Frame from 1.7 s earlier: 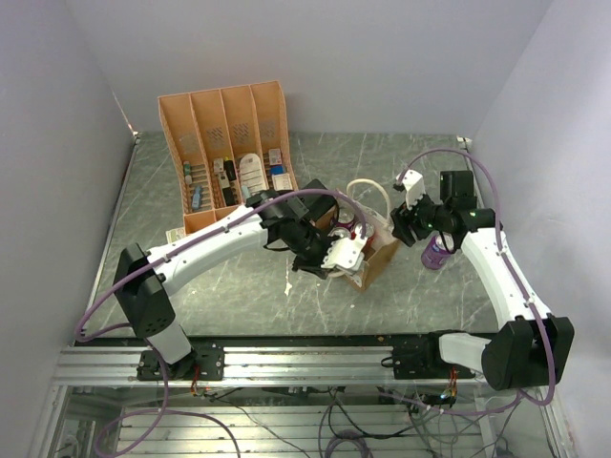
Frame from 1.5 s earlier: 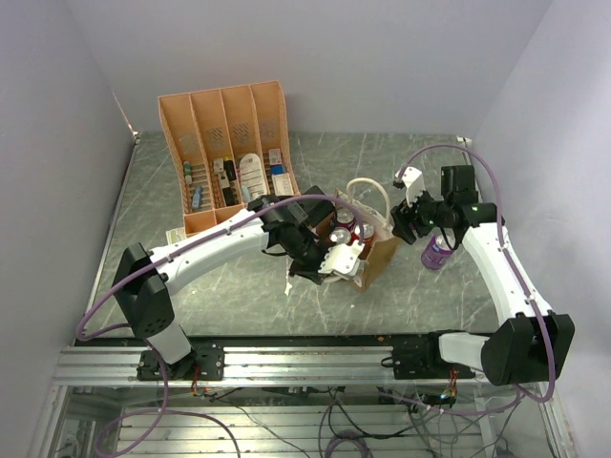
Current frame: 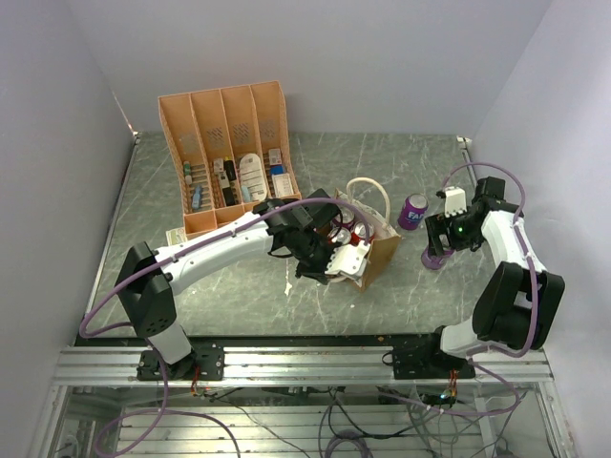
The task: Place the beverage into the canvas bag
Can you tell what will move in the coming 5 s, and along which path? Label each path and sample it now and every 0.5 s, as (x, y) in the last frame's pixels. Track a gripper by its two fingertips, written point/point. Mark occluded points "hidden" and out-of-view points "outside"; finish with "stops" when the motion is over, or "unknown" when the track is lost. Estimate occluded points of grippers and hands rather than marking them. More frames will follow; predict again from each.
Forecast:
purple soda can: (436, 252) (419, 238) (401, 224) (374, 226) (366, 235) (372, 242) (366, 245) (361, 248) (357, 250) (355, 251) hidden
robot's right gripper: (429, 253)/(455, 246) (430, 252)/(449, 246) (423, 221)/(440, 207) (371, 232)/(379, 213) (370, 242)/(377, 221) (376, 251)/(383, 231) (366, 255)/(373, 236) (360, 262)/(368, 243) (356, 265)/(364, 247) (354, 268)/(363, 250) (353, 269)/(363, 249)

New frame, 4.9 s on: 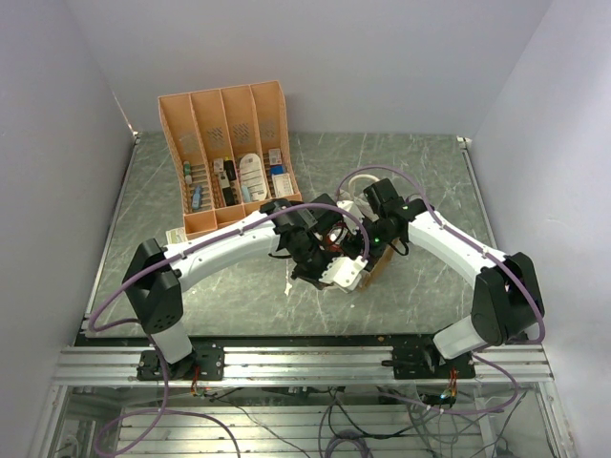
robot's right gripper: (353, 269)/(363, 249) (351, 270)/(363, 245) (351, 263)/(364, 237) (352, 250)/(367, 223) (383, 233)/(404, 207) (409, 208)/(439, 193) (407, 209)/(437, 197) (407, 205)/(436, 197) (402, 208)/(425, 202) (402, 211)/(423, 206) (409, 206)/(428, 201)

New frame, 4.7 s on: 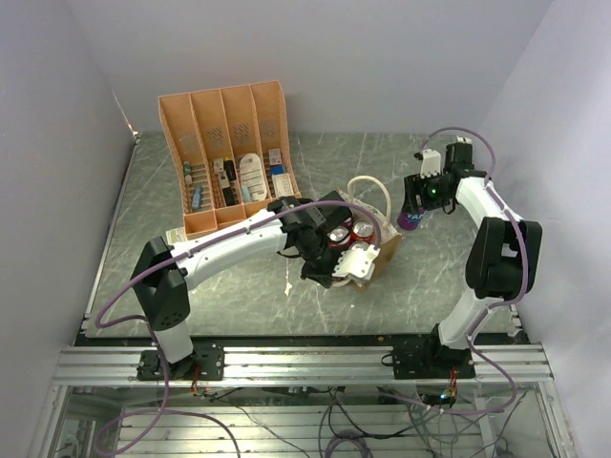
purple soda can: (412, 212) (406, 202) (399, 193) (378, 198) (367, 221) (372, 227) (381, 233) (382, 233) (380, 230) (384, 231) (385, 232)
robot's right gripper: (404, 210)/(423, 206) (414, 199)/(434, 192) (415, 178)/(435, 163) (372, 209)/(383, 187) (361, 224)/(372, 205) (370, 228)/(382, 209) (379, 232)/(393, 213) (379, 233)/(393, 217) (375, 227)/(390, 211) (381, 228)/(395, 212) (384, 236)/(397, 219)

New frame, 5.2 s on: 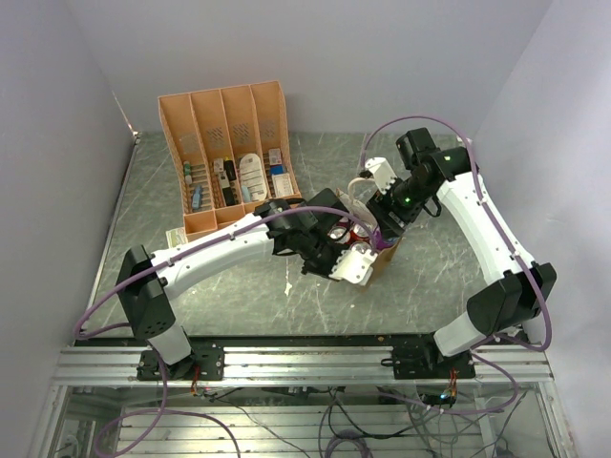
robot's left gripper: (337, 279)/(337, 279) (348, 244)/(345, 268) (346, 229)/(349, 249) (367, 227)/(369, 248) (374, 240)/(375, 258) (374, 246)/(373, 264) (366, 253)/(360, 273) (362, 260)/(355, 281) (365, 243)/(365, 267) (367, 241)/(369, 267) (373, 239)/(375, 266)

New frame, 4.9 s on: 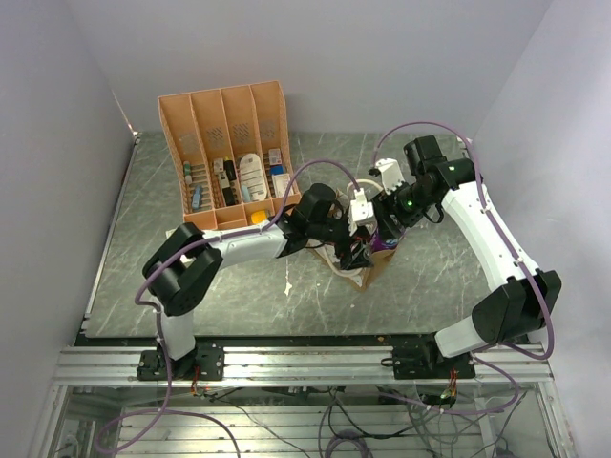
purple soda can: (386, 238) (385, 239) (385, 240) (382, 243) (379, 245) stops
robot's left gripper: (369, 237)/(373, 264) (375, 243)/(375, 269) (373, 245)/(369, 272) (365, 256)/(359, 277) (354, 253)/(347, 273) (349, 249)/(341, 273) (350, 243)/(341, 269) (349, 244)/(338, 271) (339, 255)/(323, 284) (338, 260)/(327, 280) (339, 259)/(339, 259)
robot's right gripper: (381, 237)/(397, 224) (382, 238)/(399, 225) (380, 239)/(395, 226) (376, 242)/(391, 229) (376, 245)/(389, 231) (375, 247)/(388, 231) (373, 249)/(388, 231) (375, 247)/(389, 229) (378, 226)/(397, 209) (376, 213)/(385, 204) (380, 203)/(382, 201)

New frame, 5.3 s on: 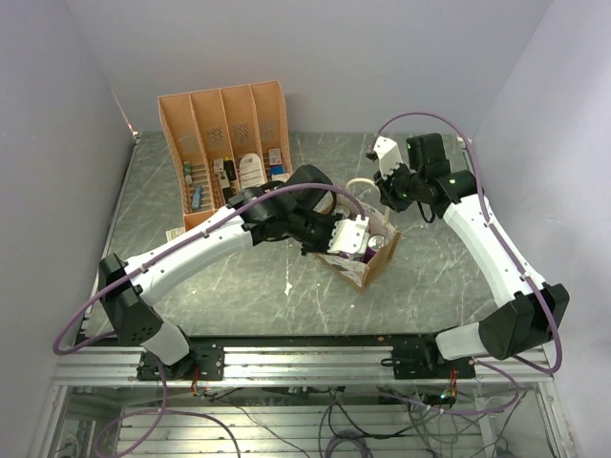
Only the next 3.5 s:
robot's left gripper: (341, 252)/(341, 252) (330, 228)/(324, 261) (238, 169)/(263, 198) (172, 157)/(212, 169) (163, 165)/(203, 175) (161, 173)/(201, 182) stops
robot's right gripper: (382, 200)/(384, 198) (385, 209)/(401, 195) (407, 215)/(436, 201) (410, 197)/(446, 185) (415, 200)/(455, 190) (428, 206)/(469, 197) (433, 205)/(475, 198) (437, 205)/(479, 198)

